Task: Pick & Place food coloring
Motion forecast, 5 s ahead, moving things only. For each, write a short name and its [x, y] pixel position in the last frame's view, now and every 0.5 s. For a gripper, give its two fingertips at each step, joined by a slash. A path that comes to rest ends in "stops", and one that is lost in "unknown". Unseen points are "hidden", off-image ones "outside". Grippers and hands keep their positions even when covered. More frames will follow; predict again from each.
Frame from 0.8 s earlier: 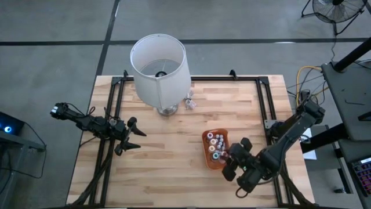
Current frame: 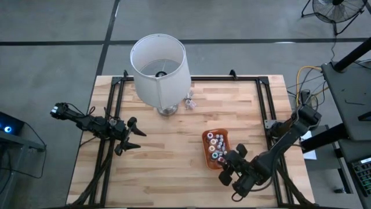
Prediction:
robot's right gripper: [218, 161]/[220, 157] [216, 162]/[219, 158] [215, 164]/[219, 157] [218, 163]/[221, 152] [221, 136]/[227, 122] [233, 125]/[239, 113] [238, 123]/[243, 112] [239, 123]/[243, 114] [240, 122]/[243, 113] [238, 123]/[241, 115] [239, 121]/[240, 115]

